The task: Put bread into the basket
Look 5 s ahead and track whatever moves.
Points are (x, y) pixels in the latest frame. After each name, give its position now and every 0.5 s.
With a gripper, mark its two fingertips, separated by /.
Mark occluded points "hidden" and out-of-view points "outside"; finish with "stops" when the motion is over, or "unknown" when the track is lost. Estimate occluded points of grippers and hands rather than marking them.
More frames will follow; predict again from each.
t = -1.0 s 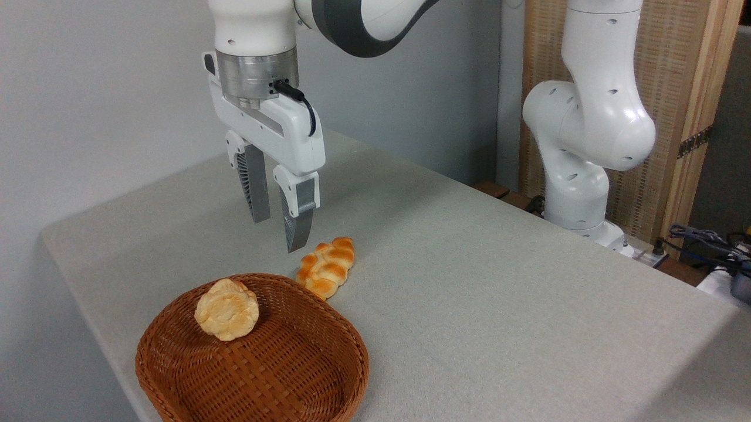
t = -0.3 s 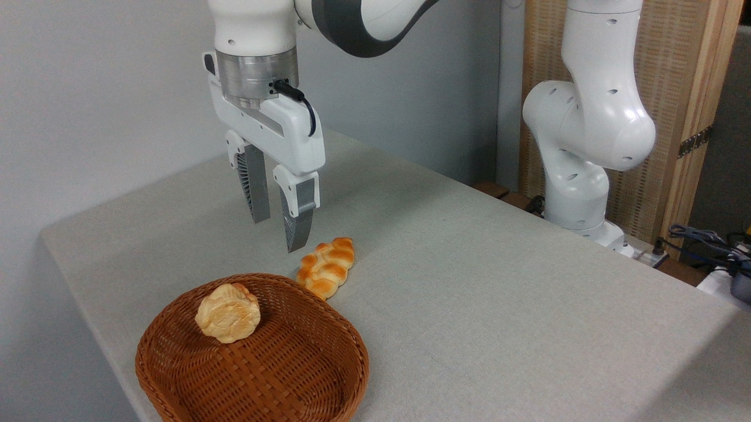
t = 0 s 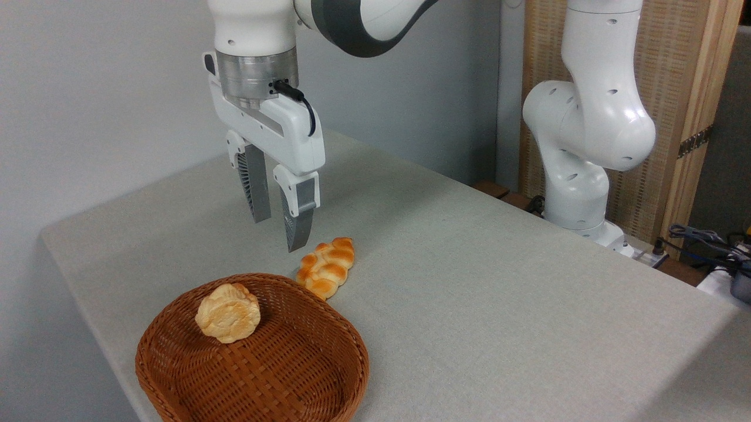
braided bread loaf: (325, 268) (325, 268) (325, 268) (325, 268) (325, 268) (326, 268) (326, 268) (324, 248) (274, 256) (247, 275) (228, 295)
robot gripper: (261, 222)/(296, 250) (297, 224)/(334, 247) (307, 238)/(341, 260) (308, 255)/(340, 276) (310, 259)/(337, 278) (313, 261)/(335, 277) (315, 262)/(333, 275) (314, 237)/(330, 248) (266, 240)/(285, 252) (240, 257)/(262, 273) (222, 274)/(248, 296)

